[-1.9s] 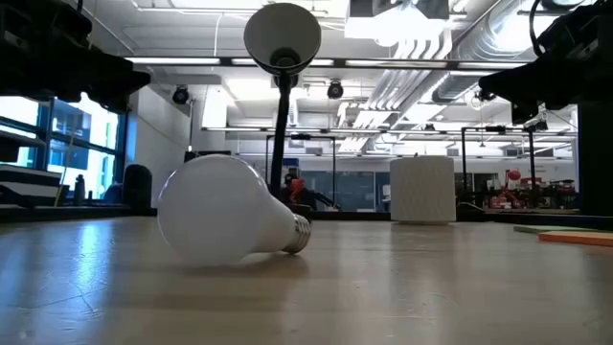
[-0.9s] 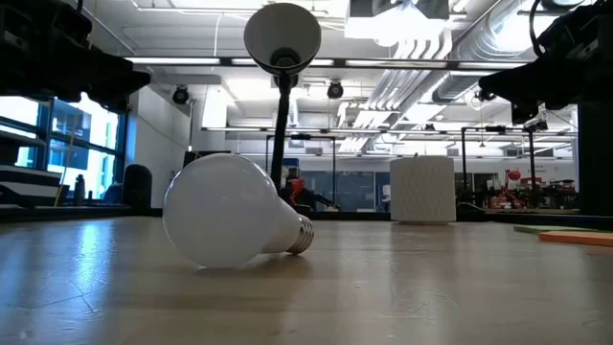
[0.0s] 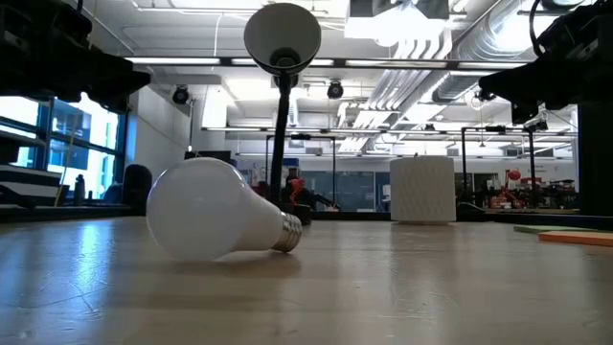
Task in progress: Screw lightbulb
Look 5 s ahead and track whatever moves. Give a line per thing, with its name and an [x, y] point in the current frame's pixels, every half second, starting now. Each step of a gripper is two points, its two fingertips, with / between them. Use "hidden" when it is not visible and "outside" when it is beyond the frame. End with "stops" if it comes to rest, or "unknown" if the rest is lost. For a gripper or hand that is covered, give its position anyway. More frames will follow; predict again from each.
white lightbulb: [218, 211] [228, 212] [234, 213] [227, 212] [218, 211] [222, 212] [231, 212] [226, 211] [220, 211] [219, 211] [224, 212]
robot's right gripper: [478, 83]/[478, 83] [478, 83]/[478, 83] [477, 80]/[477, 80] [483, 34]/[483, 34] outside [472, 19]/[472, 19] [419, 6]/[419, 6] [356, 4]/[356, 6] outside/[347, 6] [322, 9]/[328, 18] outside

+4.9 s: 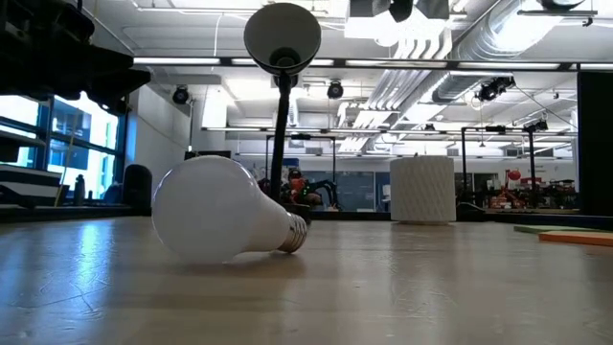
white lightbulb: [223, 212] [229, 212] [229, 212] [223, 212] [220, 211] [221, 211] [242, 212] [329, 213] [357, 214] [360, 214] [319, 213]
robot's right gripper: outside outside outside [293, 48]/[304, 63] outside/[234, 21] outside/[144, 35] [39, 90]/[109, 144] [266, 174]/[269, 203] outside/[520, 145] outside/[564, 137] outside/[591, 158]

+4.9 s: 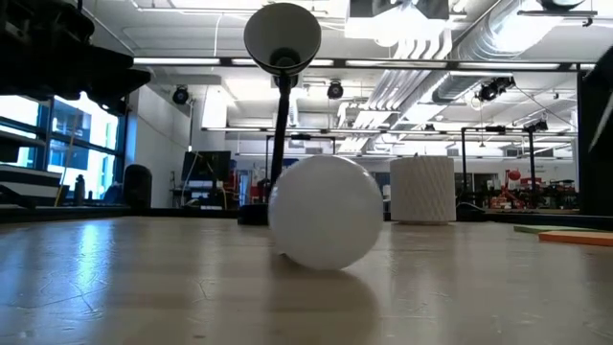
white lightbulb: [326, 213] [291, 212] [299, 212] [316, 211] [339, 211] [362, 210] [374, 210] [369, 210] [363, 210] [341, 210] [328, 210]
robot's right gripper: outside/[608, 157] [443, 113]/[409, 192] [385, 256]/[393, 244] [302, 270]/[360, 276] [278, 242]/[333, 245] [355, 242]/[397, 230] [443, 273]/[455, 240] [420, 239]/[430, 244] [396, 247]/[397, 239] [362, 227]/[358, 220] [337, 201]/[322, 199]

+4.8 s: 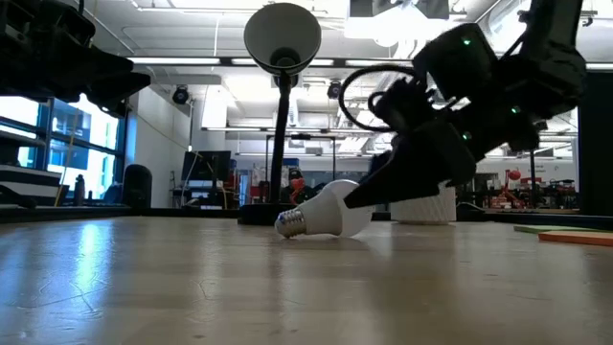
white lightbulb: [328, 210] [329, 210] [330, 210] [301, 160] [308, 137] [334, 168] [353, 201] [359, 207] [382, 209] [403, 210] [403, 210]
robot's right gripper: [343, 205]/[334, 205] [337, 242]/[321, 234] [309, 228]/[299, 232] [262, 174]/[262, 188] [282, 127]/[288, 139] [310, 198]/[322, 206] [327, 224]/[336, 224] [336, 238]/[341, 233] [349, 219]/[353, 212] [386, 212]/[390, 215] [368, 203]/[371, 208]

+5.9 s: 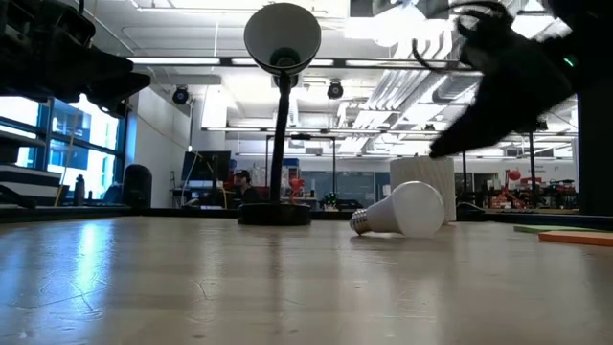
white lightbulb: [402, 210] [401, 210] [399, 211] [393, 210] [387, 210] [387, 210] [390, 209] [395, 209] [395, 210] [395, 210] [378, 155]
robot's right gripper: [430, 151]/[429, 157] [439, 231]/[441, 226] [412, 236]/[408, 230] [393, 203]/[394, 209] [381, 215]/[384, 221] [375, 217]/[379, 223] [378, 213]/[381, 218] [385, 228]/[386, 227] [392, 210]/[396, 208] [398, 216]/[403, 213] [387, 193]/[393, 197]

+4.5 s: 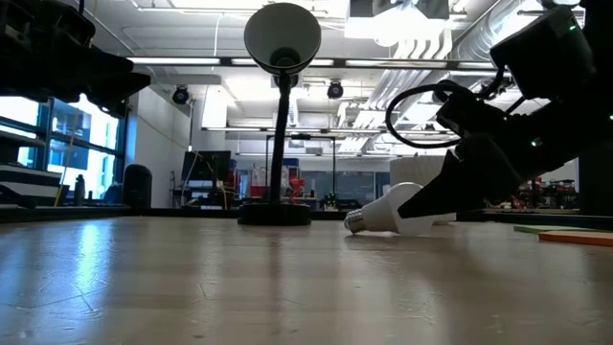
white lightbulb: [395, 210] [378, 155] [357, 80] [333, 12] [321, 0] [319, 58] [317, 117] [340, 161] [351, 95] [352, 78] [353, 68]
robot's left gripper: [150, 83]/[134, 70] [150, 83]/[134, 70] [150, 83]/[134, 70] [150, 83]/[134, 70] [150, 83]/[134, 70] outside [175, 69]/[178, 60] [181, 141]/[189, 140] [220, 148]/[226, 143] [271, 147]/[274, 143] [289, 166]/[292, 162]
robot's right gripper: [398, 216]/[403, 213] [387, 193]/[393, 197] [351, 77]/[361, 96] outside outside outside/[327, 29] [314, 114]/[330, 118] [342, 162]/[349, 153] [353, 95]/[358, 91] [353, 75]/[360, 79] [363, 60]/[371, 67]

